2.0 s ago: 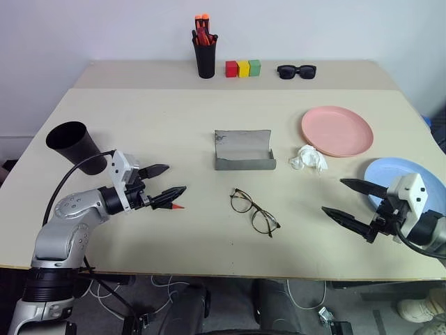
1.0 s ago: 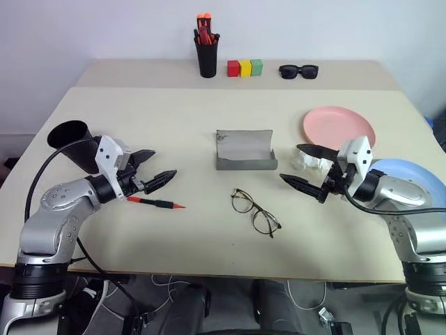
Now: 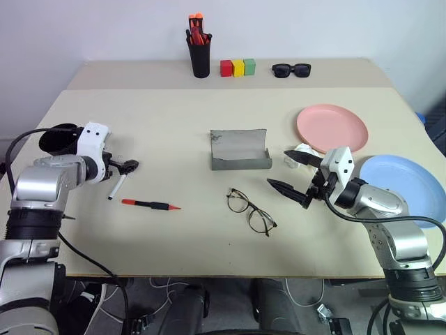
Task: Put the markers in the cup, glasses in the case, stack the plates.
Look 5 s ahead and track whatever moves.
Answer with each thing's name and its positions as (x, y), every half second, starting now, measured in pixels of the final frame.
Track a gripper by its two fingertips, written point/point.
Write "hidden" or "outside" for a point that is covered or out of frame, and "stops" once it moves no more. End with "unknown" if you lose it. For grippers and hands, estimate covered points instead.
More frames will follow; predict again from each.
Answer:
white marker with black cap: (121, 181) (122, 181) (132, 166) (101, 115) (22, 81) (6, 97) (19, 110) (61, 171) stops
left gripper: (135, 162)/(139, 164) (134, 164)/(137, 167) (143, 148)/(146, 151) (102, 91)/(106, 94) (24, 43)/(31, 44) outside outside (2, 80)/(47, 84) (23, 92)/(63, 96) (14, 144)/(20, 143) (29, 165)/(61, 175)
right gripper: (284, 151)/(267, 179) (286, 153)/(268, 181) (287, 154)/(268, 181) (285, 151)/(268, 179) (284, 144)/(269, 175) (283, 138)/(271, 172) (281, 138)/(269, 173) (280, 136)/(268, 170) (280, 142)/(268, 177) (285, 144)/(273, 178) (284, 142)/(272, 176)

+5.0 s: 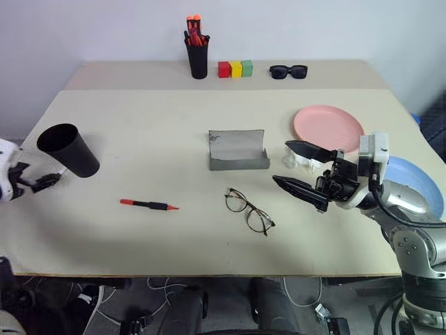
white marker with black cap: (61, 171) (61, 171) (63, 172) (60, 170) (60, 167) (61, 168) (67, 170) (71, 172) (72, 175) (72, 177) (72, 179)
black cup: (68, 149) (66, 150) (75, 147) (70, 149) (72, 148) (71, 149) (75, 148) (81, 146) stops
left gripper: (29, 165)/(61, 175) (42, 172)/(72, 182) (63, 175)/(71, 178) (66, 177)/(70, 179) (50, 179)/(55, 180) (57, 173)/(62, 174) (69, 171)/(74, 172) (79, 164)/(82, 165) (73, 172)/(77, 174) (67, 179)/(71, 182) (66, 187)/(69, 190)
right gripper: (284, 142)/(272, 176) (293, 144)/(279, 177) (295, 136)/(281, 167) (295, 138)/(280, 170) (293, 134)/(278, 166) (296, 145)/(282, 175) (301, 146)/(287, 176) (301, 147)/(288, 178) (299, 145)/(285, 175) (298, 142)/(282, 172) (292, 144)/(279, 177)

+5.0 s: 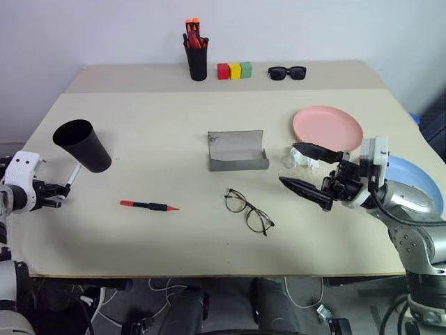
white marker with black cap: (72, 179) (72, 179) (72, 179) (80, 179) (35, 115) (50, 60) (64, 76) (59, 87) (70, 93) (83, 110) (95, 126)
black cup: (82, 144) (82, 144) (82, 144) (84, 147) (103, 141) (99, 143) stops
left gripper: (66, 187)/(69, 190) (59, 184)/(75, 188) (52, 181)/(81, 185) (77, 186)/(80, 188) (34, 127)/(40, 129) (52, 78)/(59, 80) (68, 94)/(75, 95) (65, 106)/(71, 106) (78, 111)/(85, 115) (112, 137)/(117, 150) (145, 163)/(149, 185)
right gripper: (292, 144)/(279, 177) (285, 149)/(274, 184) (278, 153)/(269, 190) (278, 152)/(268, 189) (279, 151)/(269, 187) (279, 150)/(269, 186) (281, 149)/(271, 184) (285, 144)/(275, 180) (290, 146)/(280, 183) (292, 149)/(282, 185) (294, 151)/(283, 187)

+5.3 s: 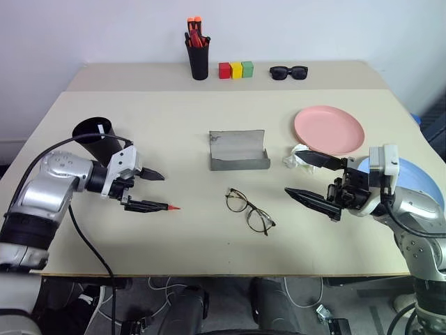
red and black marker: (151, 204) (151, 204) (156, 200) (127, 137) (80, 62) (63, 78) (100, 137) (97, 138) (103, 136) stops
gray glasses case: (238, 151) (238, 151) (238, 151) (238, 151) (238, 151) (238, 151) (238, 151) (235, 150) (239, 151) (240, 153) (231, 158)
left gripper: (165, 179)/(169, 207) (165, 188)/(158, 217) (172, 195)/(166, 208) (135, 130)/(135, 134) (76, 47)/(82, 51) (57, 65)/(64, 66) (54, 71)/(88, 78) (133, 132)/(148, 152) (181, 153)/(188, 174) (217, 160)/(221, 170) (222, 168)/(223, 175)
right gripper: (295, 153)/(284, 188) (296, 153)/(284, 188) (293, 153)/(282, 188) (292, 142)/(281, 178) (291, 131)/(280, 168) (286, 142)/(277, 178) (286, 137)/(277, 172) (284, 144)/(271, 177) (282, 143)/(266, 175) (287, 142)/(270, 172) (289, 142)/(271, 171)

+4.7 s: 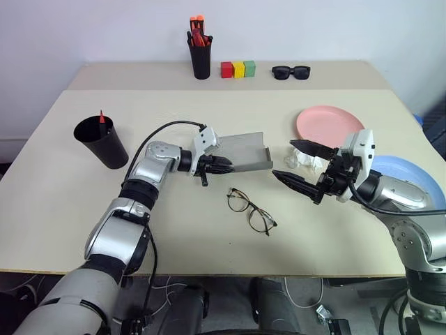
red and black marker: (104, 135) (103, 135) (103, 135) (99, 137) (96, 138) (97, 137) (98, 137) (98, 137) (96, 137) (95, 137) (92, 138)
black cup: (101, 141) (100, 141) (99, 142) (96, 143) (94, 144) (95, 144) (95, 143) (95, 143) (94, 144) (93, 144) (89, 145)
gray glasses case: (241, 154) (225, 160) (209, 167) (201, 169) (199, 170) (200, 170) (201, 170) (201, 170) (199, 170) stops
round thin-framed eyeglasses: (250, 211) (251, 212) (252, 213) (251, 213) (249, 213) (250, 212) (251, 212) (251, 212) (262, 214) (204, 167) (190, 173)
left gripper: (232, 163)/(234, 169) (215, 172)/(216, 179) (197, 182)/(198, 189) (194, 170)/(192, 188) (192, 148)/(191, 177) (182, 161)/(184, 190) (172, 174)/(176, 204) (170, 177)/(174, 208) (167, 174)/(171, 204) (146, 168)/(157, 193) (138, 167)/(152, 191)
right gripper: (289, 142)/(272, 171) (288, 142)/(271, 172) (287, 142)/(271, 172) (282, 146)/(265, 177) (271, 159)/(254, 187) (265, 178)/(252, 198) (259, 197)/(251, 209) (254, 203)/(251, 207) (264, 204)/(261, 208) (209, 159)/(207, 163) (190, 166)/(189, 169)

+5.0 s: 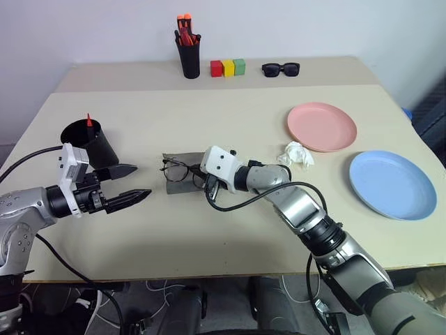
gray glasses case: (197, 172) (197, 166) (194, 166) (196, 168) (204, 174) (206, 173) (208, 173) (208, 175) (211, 186) (217, 194) (215, 194)
round thin-framed eyeglasses: (190, 173) (193, 163) (190, 161) (204, 172) (215, 173) (212, 176) (210, 179) (210, 180) (210, 185) hidden hidden
left gripper: (138, 167)/(152, 191) (145, 159)/(159, 183) (153, 150)/(169, 175) (155, 151)/(170, 176) (154, 151)/(168, 174) (157, 141)/(167, 155) (160, 131)/(167, 136) (179, 138)/(182, 141) (189, 173)/(190, 176) (200, 181)/(201, 187) (205, 157)/(209, 174)
right gripper: (190, 166)/(189, 169) (193, 156)/(192, 159) (191, 154)/(190, 157) (206, 168)/(204, 171) (219, 165)/(216, 171) (231, 158)/(223, 176) (242, 151)/(231, 181) (245, 150)/(232, 181) (246, 146)/(230, 176) (259, 147)/(242, 173) (312, 172)/(298, 189)

